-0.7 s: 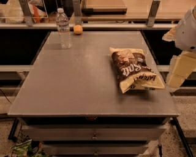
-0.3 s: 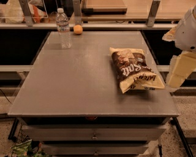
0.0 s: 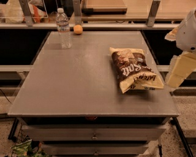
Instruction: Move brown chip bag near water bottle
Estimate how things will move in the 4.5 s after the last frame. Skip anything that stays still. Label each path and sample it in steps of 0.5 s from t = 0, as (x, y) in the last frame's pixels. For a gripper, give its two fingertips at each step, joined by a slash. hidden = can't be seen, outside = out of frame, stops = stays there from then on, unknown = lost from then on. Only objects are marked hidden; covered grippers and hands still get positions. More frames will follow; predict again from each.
brown chip bag: (134, 70) (134, 70) (134, 70) (134, 70) (134, 70) (134, 70) (132, 65) (129, 62) (119, 59) (106, 55)
robot gripper: (168, 89)/(165, 38) (161, 91)/(167, 43) (152, 91)/(163, 46) (143, 90)/(156, 47) (138, 90)/(151, 48) (134, 89)/(145, 51) (130, 80)/(137, 59) (126, 72)/(130, 56) (115, 64)/(119, 52) (102, 57)/(106, 47)

